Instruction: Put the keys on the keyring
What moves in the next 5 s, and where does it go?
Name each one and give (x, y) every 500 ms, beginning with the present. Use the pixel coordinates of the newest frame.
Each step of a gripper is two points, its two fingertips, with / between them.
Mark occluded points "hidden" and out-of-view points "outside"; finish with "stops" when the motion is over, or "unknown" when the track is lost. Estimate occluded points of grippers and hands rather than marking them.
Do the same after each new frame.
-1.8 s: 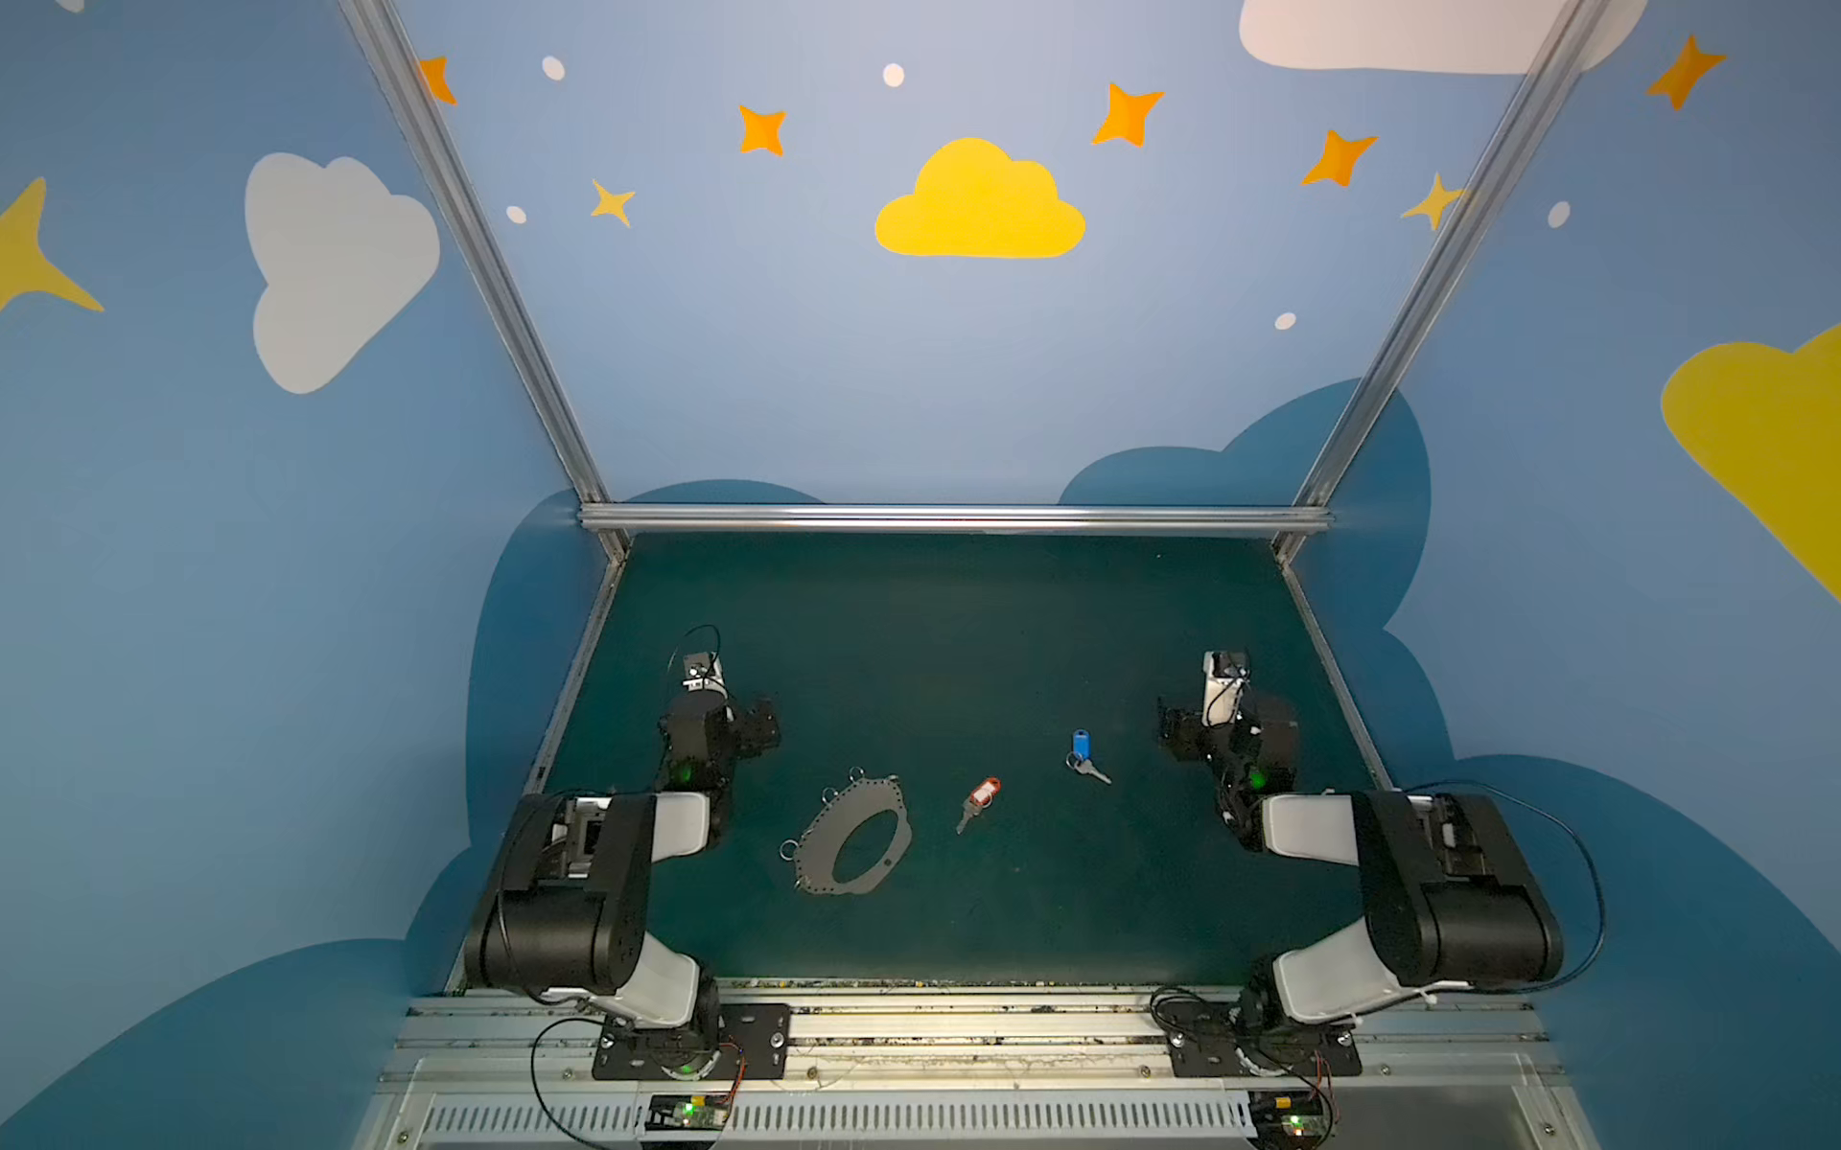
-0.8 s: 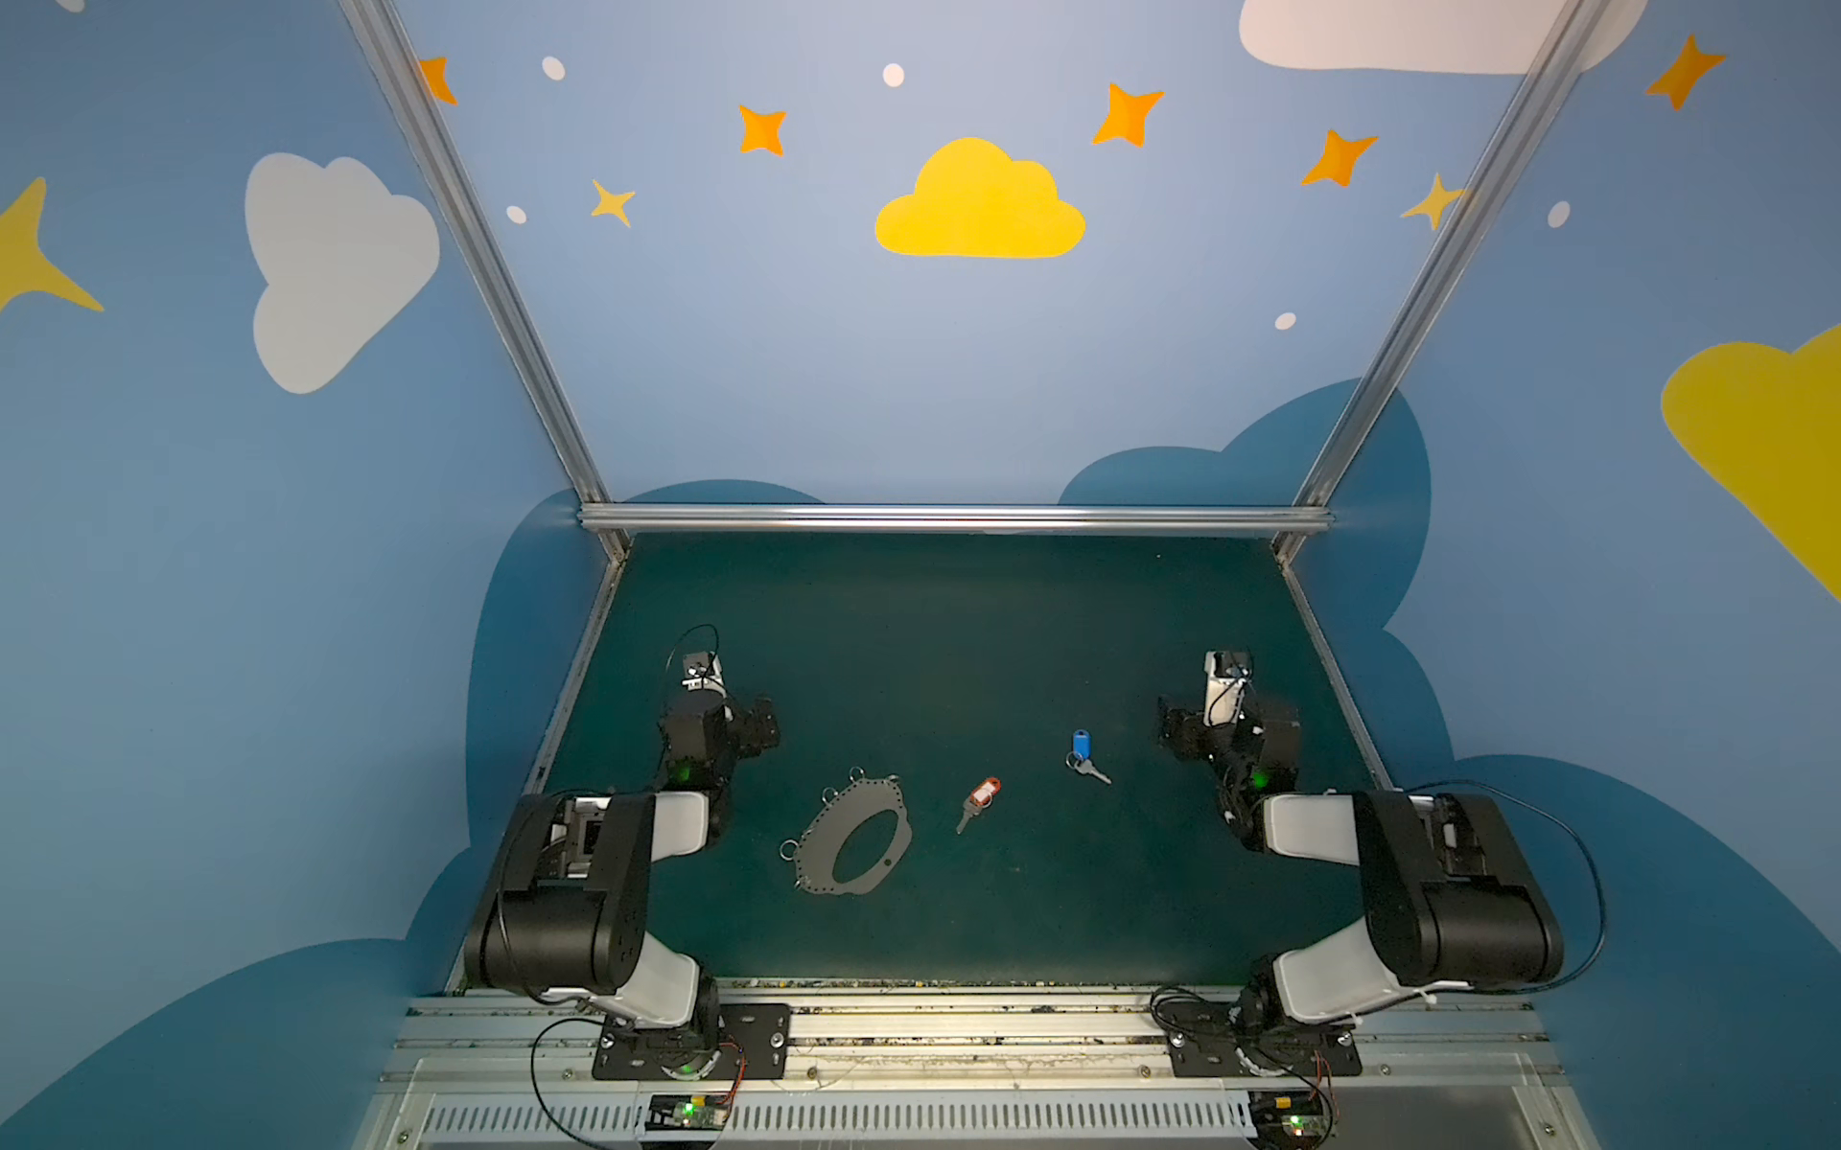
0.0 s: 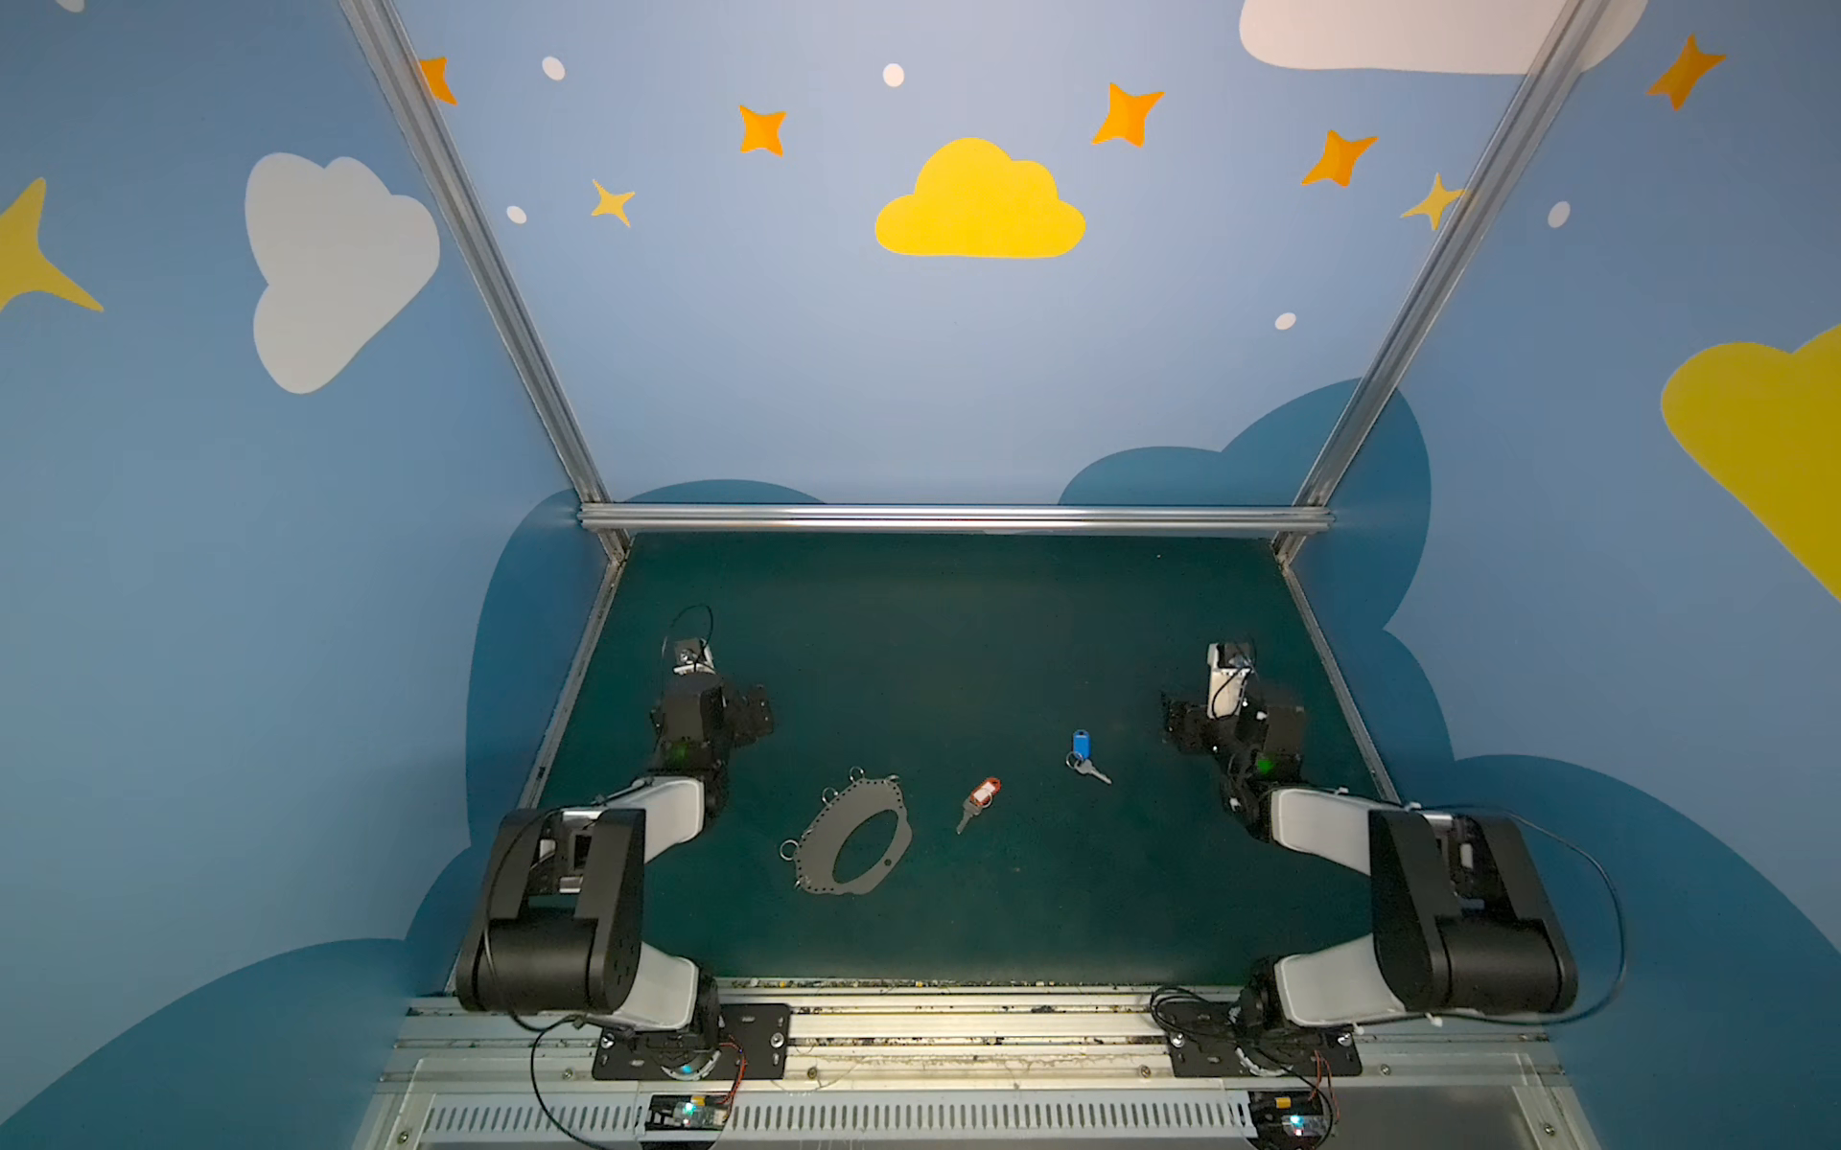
key with red tag: (978, 802) (978, 802) (978, 802) (978, 802) (973, 803) (965, 804) (967, 796) (969, 733) (971, 708) stops
left gripper: (762, 701)/(768, 727) (796, 661)/(804, 684) (872, 718)/(874, 737) (902, 753)/(902, 770) (896, 758)/(896, 775) (896, 760)/(896, 774) (906, 750)/(906, 765) (920, 678)/(920, 687) (951, 678)/(949, 687) (967, 678)/(966, 685) (973, 680)/(973, 686)
right gripper: (1165, 699)/(1168, 730) (1165, 677)/(1163, 701) (1102, 723)/(1099, 746) (1033, 756)/(1031, 779) (986, 775)/(988, 793) (972, 791)/(977, 801) (972, 779)/(975, 785) (975, 713)/(975, 719) (979, 682)/(979, 688) stops

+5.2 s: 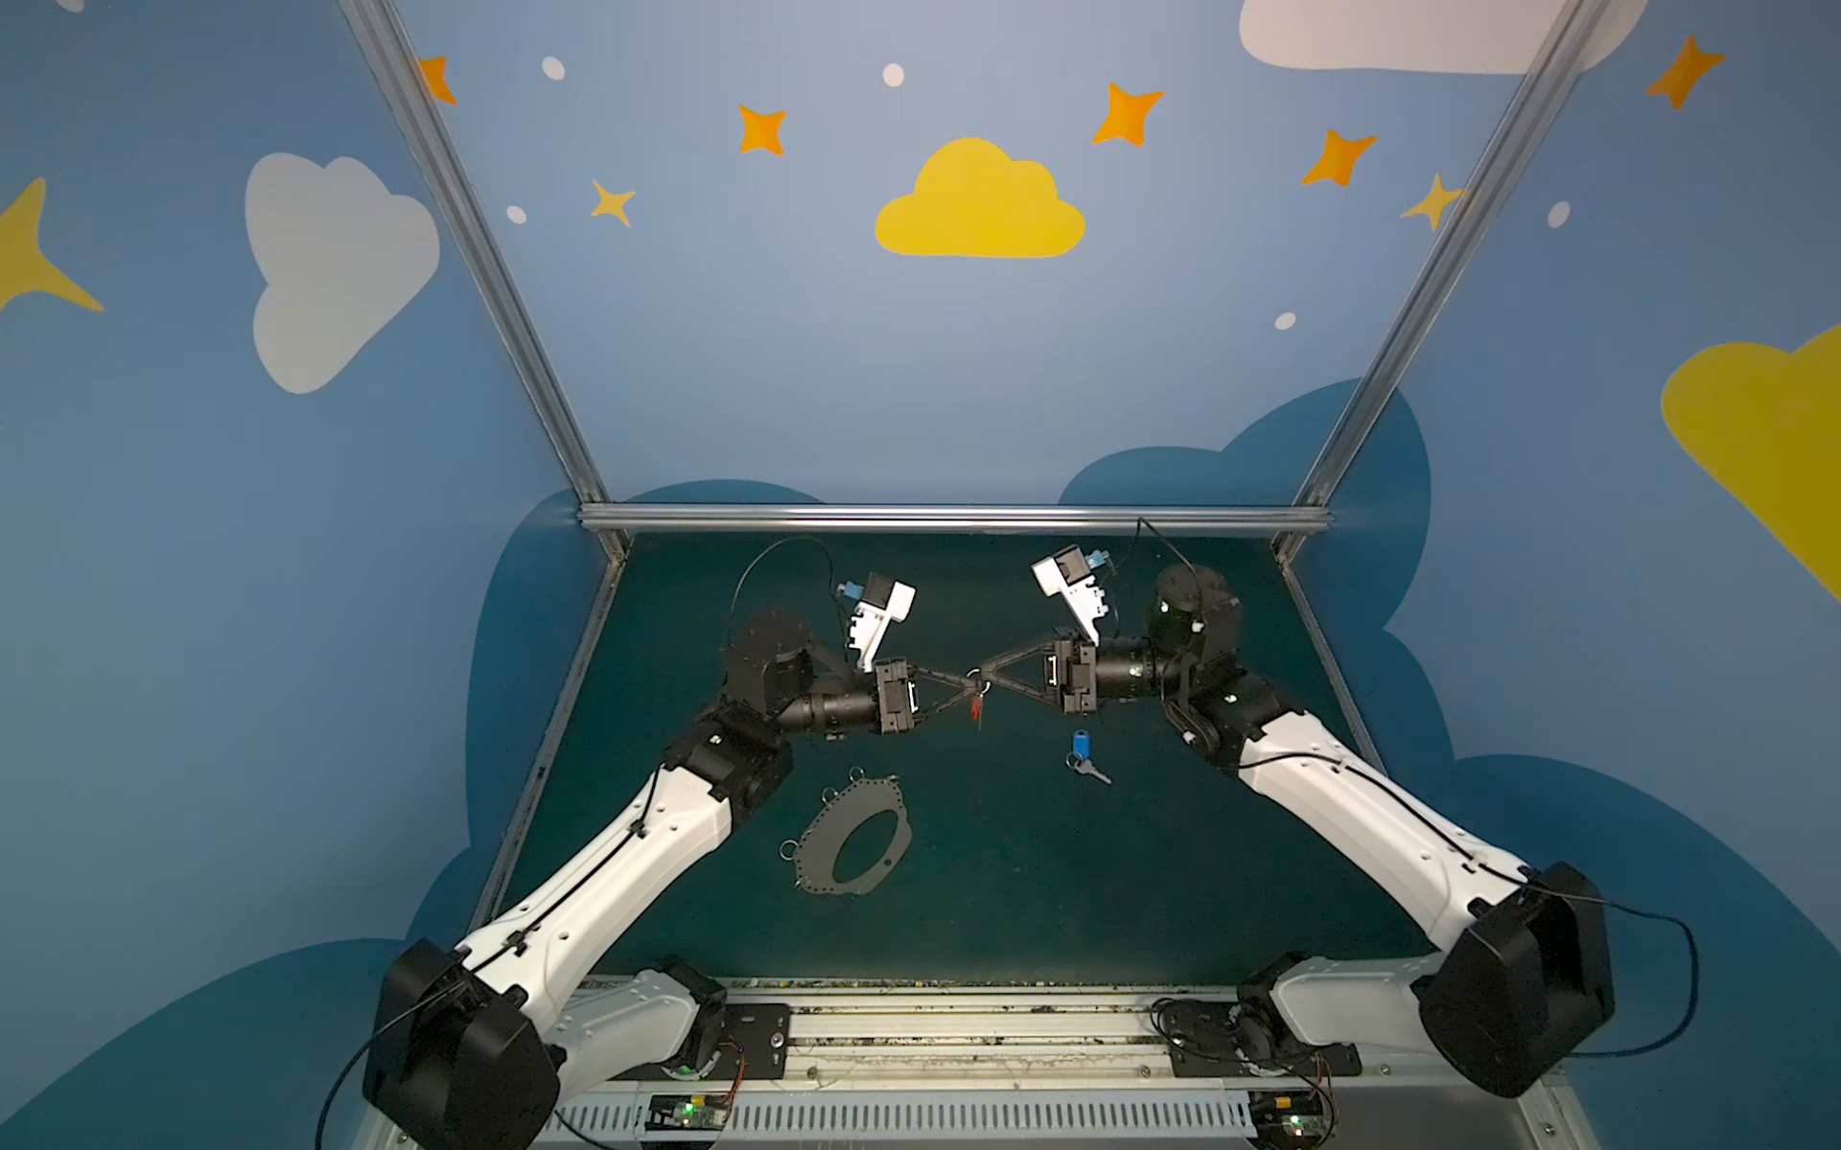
key with red tag: (978, 699) (968, 682) (960, 674) (958, 667) (964, 664) (958, 653) (946, 704) (955, 688) (961, 680) stops
left gripper: (975, 681)/(975, 687) (966, 665)/(966, 670) (959, 657)/(959, 662) (956, 650)/(956, 656) (955, 647)/(955, 653) (949, 638)/(949, 644) (941, 684)/(941, 690) (949, 680)/(949, 686) (954, 677)/(954, 683) (957, 672)/(957, 681) (936, 664)/(939, 683)
right gripper: (981, 667)/(981, 676) (991, 672)/(991, 680) (983, 647)/(983, 656) (972, 641)/(972, 652) (967, 641)/(967, 653) (978, 661)/(978, 670) (955, 719)/(958, 730) (955, 688)/(956, 701) (960, 674)/(960, 688) stops

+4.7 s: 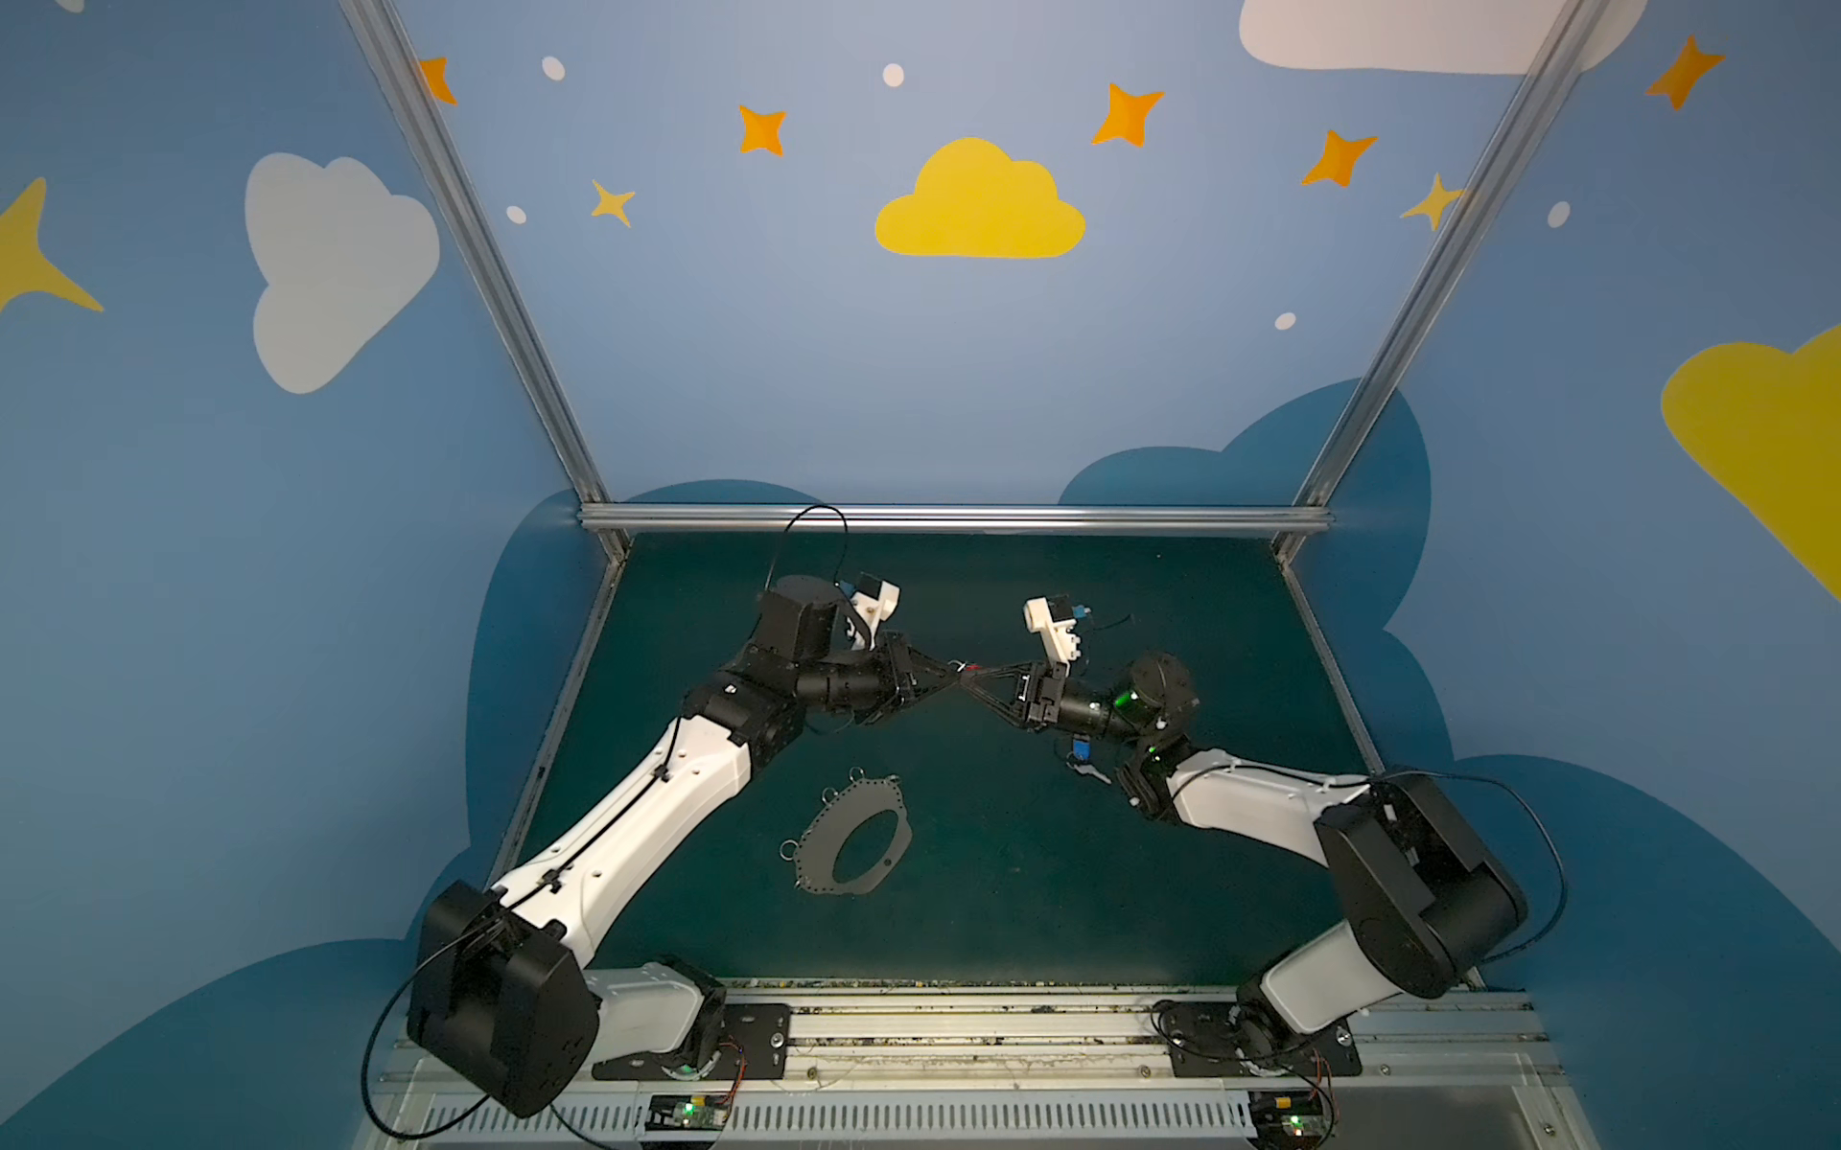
key with red tag: (969, 678) (966, 678) (969, 687) (992, 723) (1005, 740) (1006, 746) (1004, 750) (1004, 750) (1003, 748) (1000, 741) (994, 735)
grey oval keyring plate: (851, 834) (851, 834) (851, 834) (851, 834) (851, 834) (851, 834) (851, 834) (851, 834) (861, 827) (899, 793) (923, 765)
left gripper: (958, 670)/(958, 681) (921, 660)/(926, 685) (890, 670)/(897, 703) (883, 750)/(881, 773) (870, 794)/(863, 817) (831, 833)/(817, 855) (815, 862)/(796, 881) (807, 872)/(792, 885) (813, 870)/(805, 879) (857, 839)/(849, 848) (902, 758)/(896, 773)
right gripper: (964, 673)/(964, 681) (964, 674)/(964, 683) (969, 684)/(969, 692) (993, 720)/(993, 729) (1007, 737)/(1007, 746) (1007, 743)/(1007, 752) (1007, 747)/(1007, 756) (1007, 747)/(1007, 756) (1006, 745)/(1006, 754) (1003, 738)/(1003, 747) (997, 732)/(997, 741)

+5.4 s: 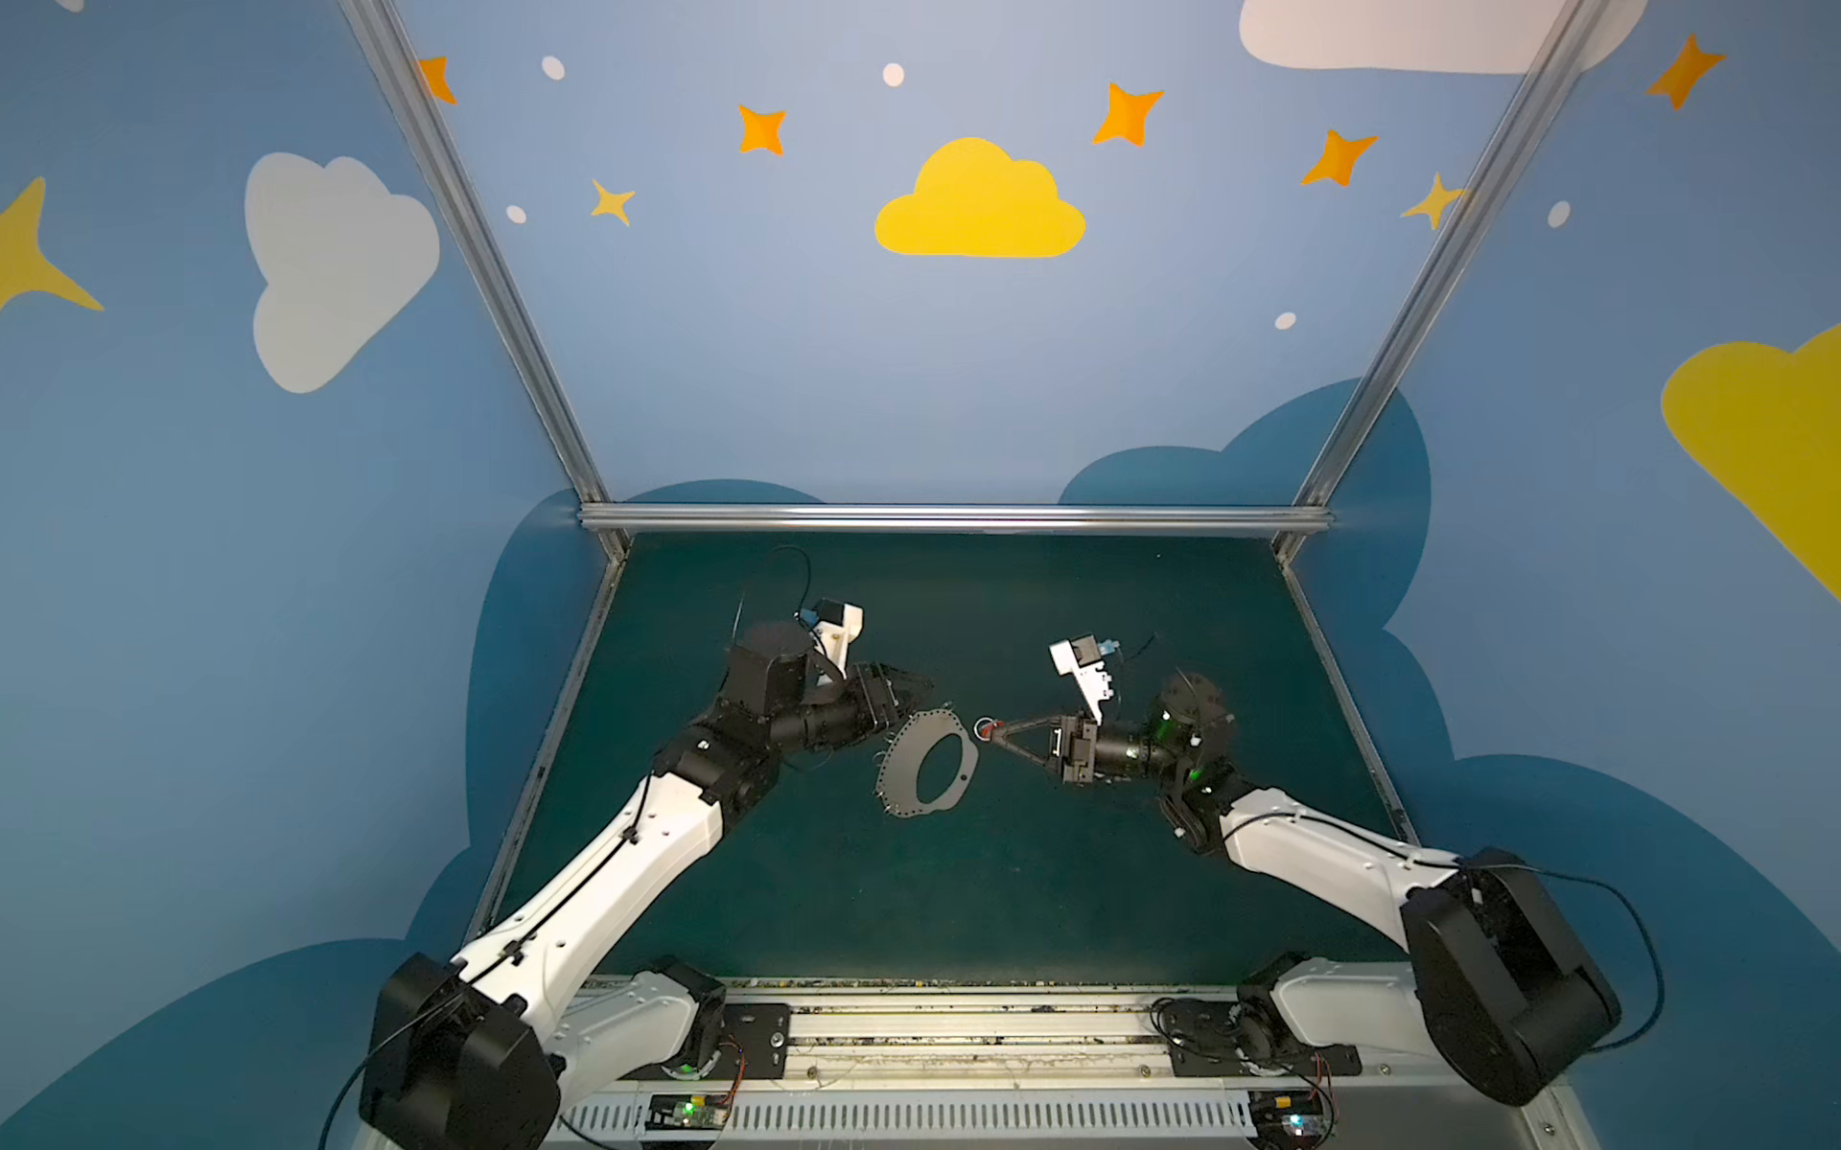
left gripper: (932, 684)/(929, 704) (973, 694)/(968, 716) (988, 700)/(980, 716) (990, 701)/(985, 711) (992, 701)/(992, 707) (984, 696)/(984, 702) (981, 699)/(981, 704) (983, 694)/(983, 700) (986, 690)/(986, 699) (984, 690)/(981, 704) (951, 691)/(948, 711)
right gripper: (992, 727)/(992, 736) (990, 720)/(990, 729) (992, 714)/(992, 723) (997, 708)/(997, 717) (1003, 705)/(1003, 719) (1028, 718)/(1028, 738) (1021, 693)/(1021, 701) (997, 695)/(997, 704) stops

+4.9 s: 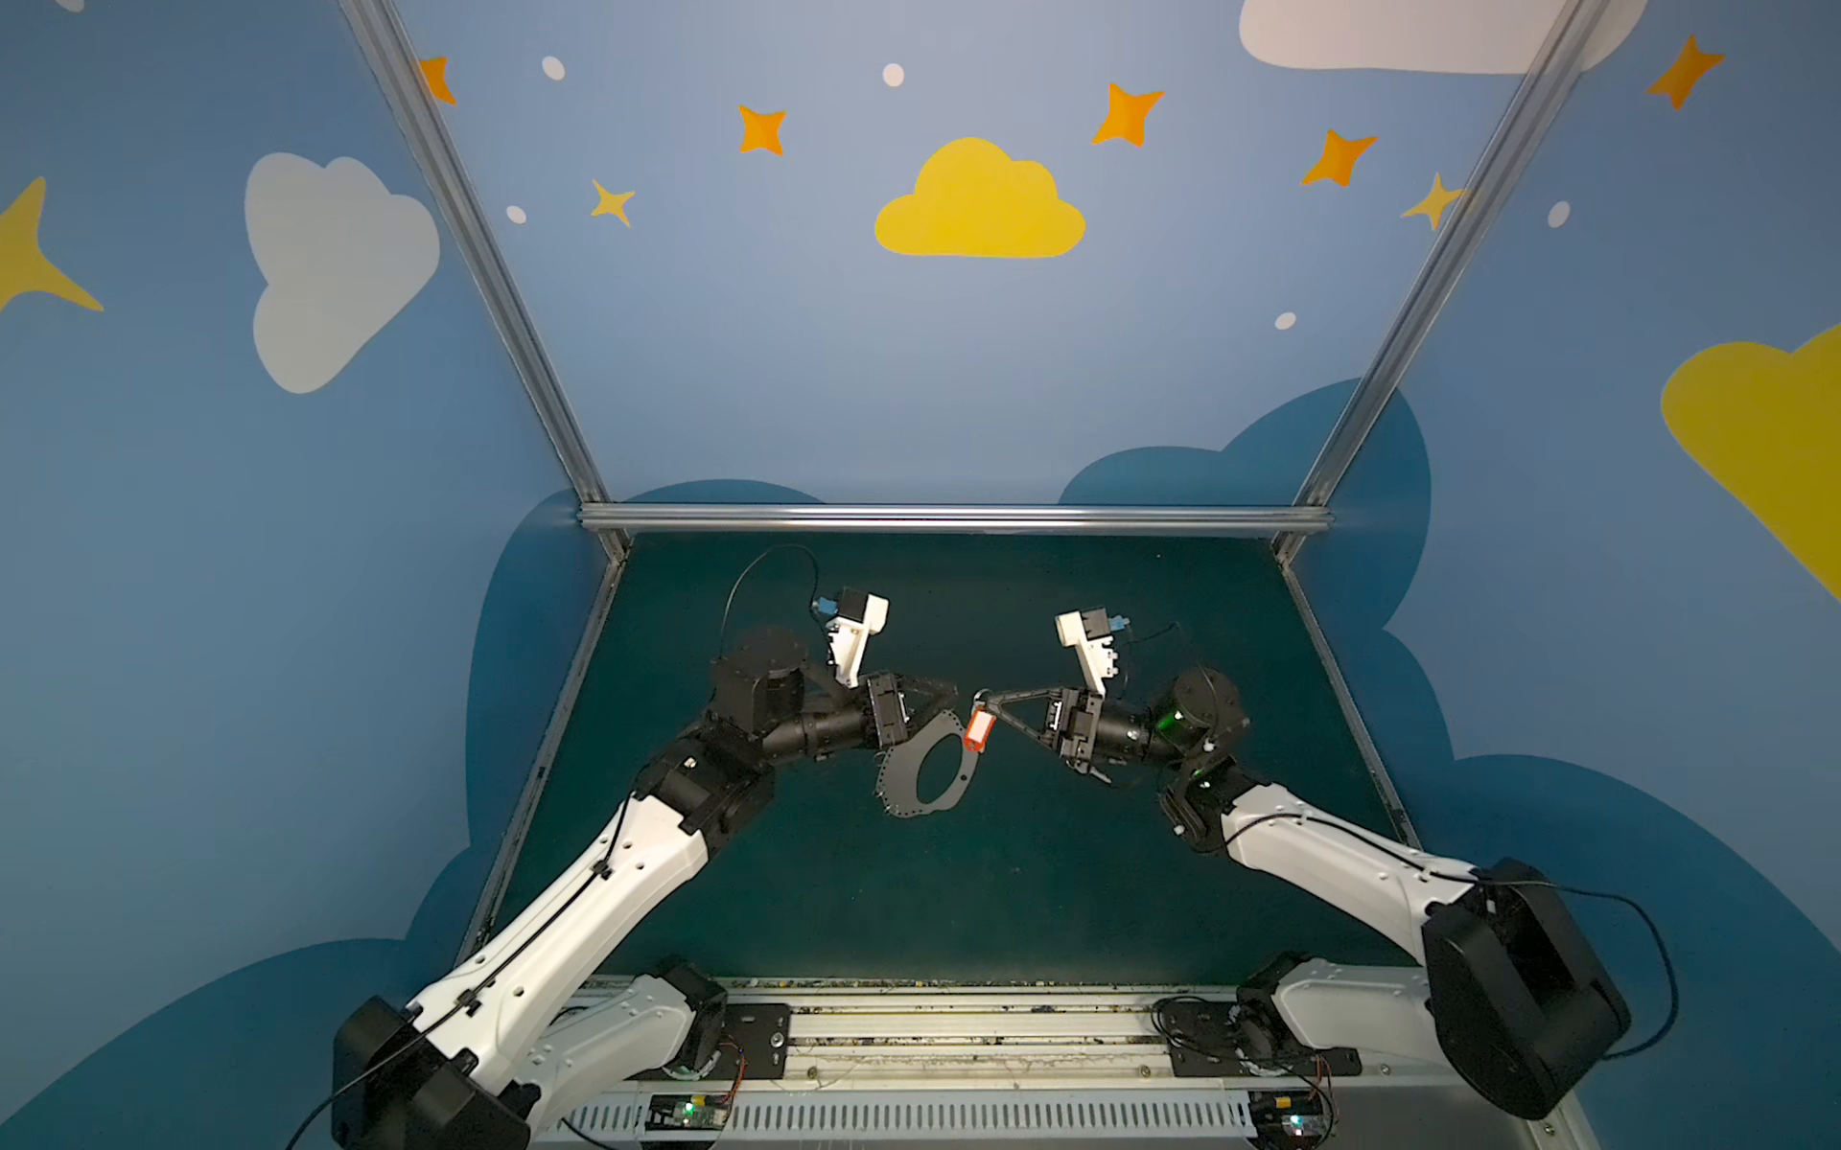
key with red tag: (981, 724) (981, 724) (998, 736) (998, 747) (1007, 759) (1007, 763) (1010, 766) (1012, 771) (1010, 778) stops
left gripper: (958, 687)/(955, 707) (932, 701)/(929, 722) (906, 747)/(900, 765) (912, 776)/(903, 793) (909, 788)/(897, 808) (901, 788)/(888, 810) (894, 792)/(880, 815) (891, 792)/(877, 815) (890, 784)/(877, 807) (892, 774)/(879, 802) (901, 775)/(887, 806)
right gripper: (987, 696)/(987, 701) (987, 696)/(987, 701) (1004, 710)/(1004, 716) (1004, 722)/(1004, 727) (1013, 736)/(1013, 742) (1013, 738)/(1013, 744) (1014, 740)/(1014, 746) (1015, 746)/(1015, 752) (1013, 754)/(1013, 760) stops

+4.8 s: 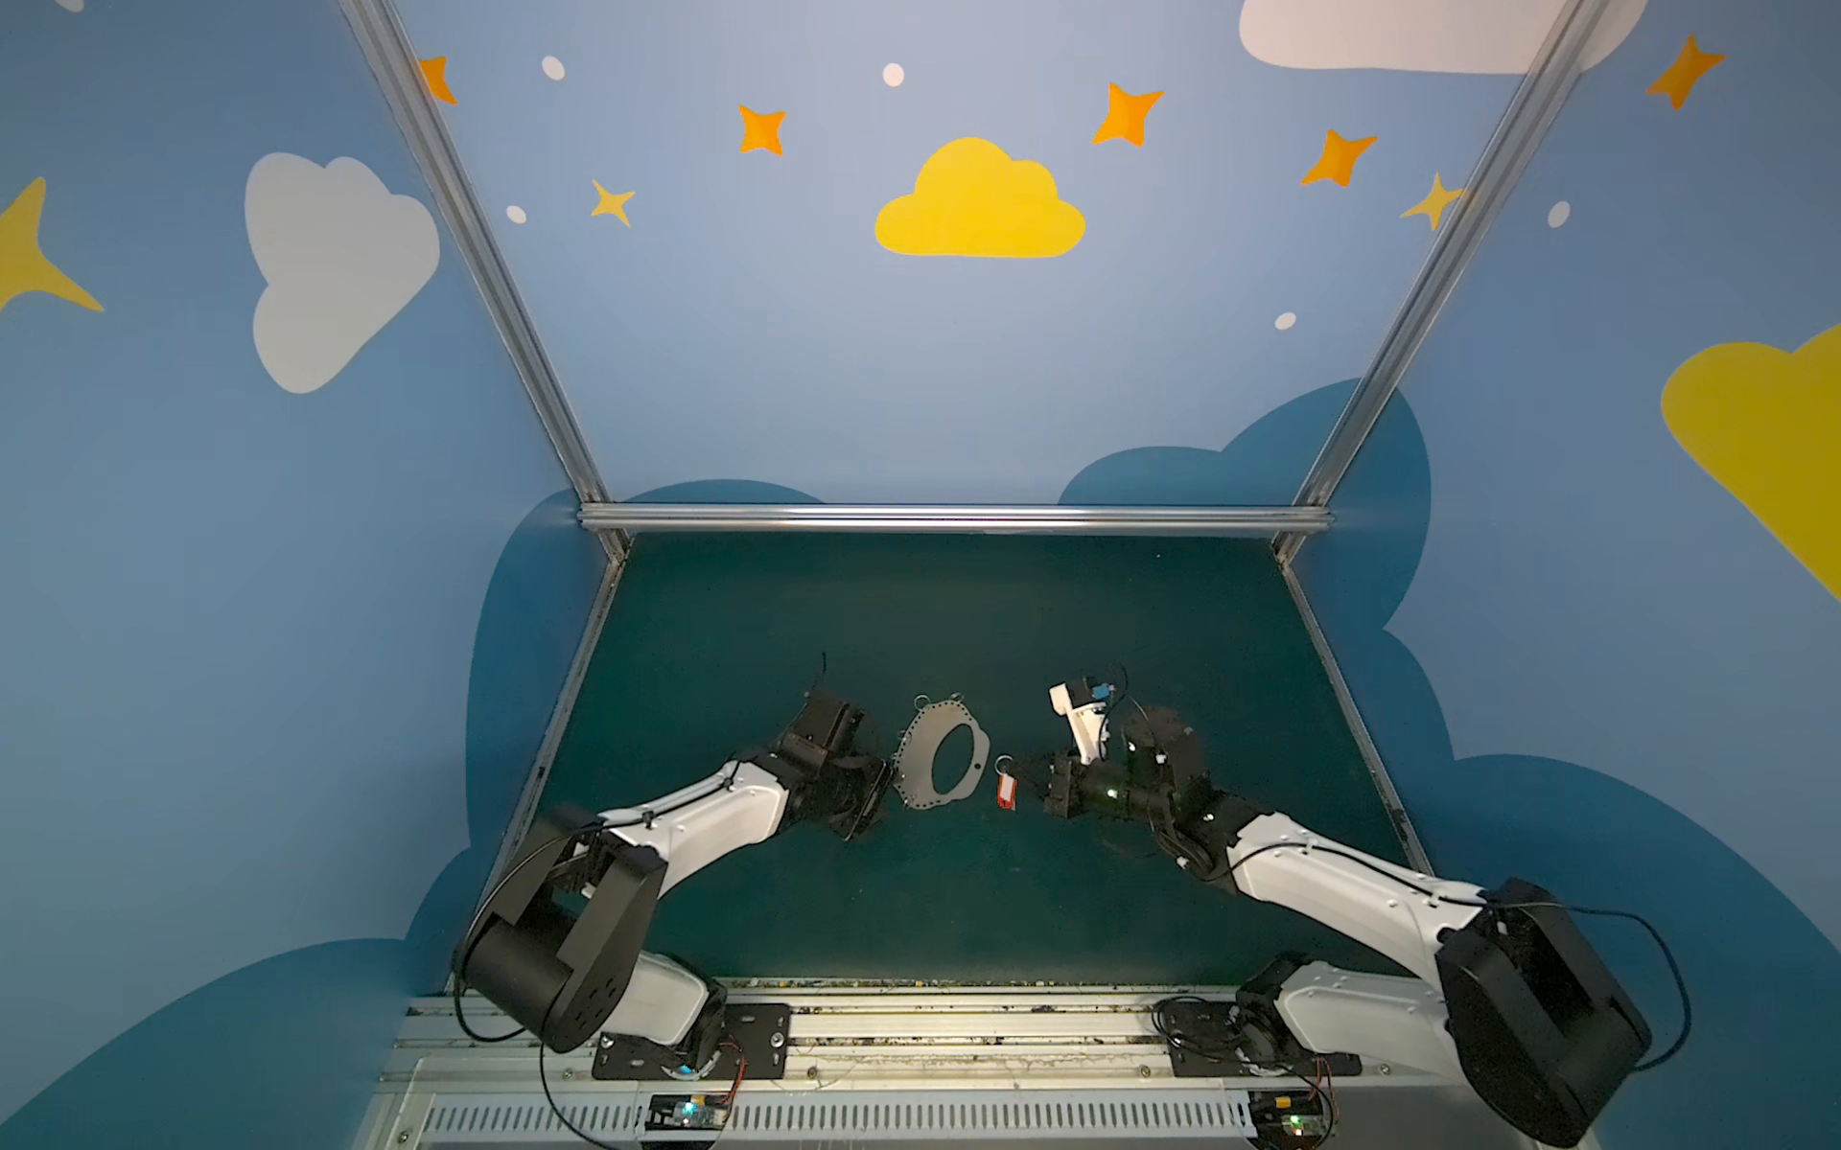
key with red tag: (1007, 785) (1004, 785) (1006, 785) (1007, 785) (1005, 787) (1000, 793) (987, 807) (968, 803) (949, 799) stops
left gripper: (895, 770)/(880, 805) (914, 782)/(899, 807) (908, 771)/(896, 794) (906, 770)/(897, 791) (908, 779)/(901, 794) (911, 783)/(905, 793) (914, 772)/(908, 784) (912, 769)/(906, 778) stops
right gripper: (1013, 762)/(1013, 768) (1010, 762)/(1010, 768) (1010, 762)/(1010, 768) (1010, 762)/(1010, 768) (1010, 762)/(1010, 768) (1004, 769)/(1004, 775) (990, 784)/(990, 790) (968, 780)/(970, 786) (946, 776)/(949, 782) stops

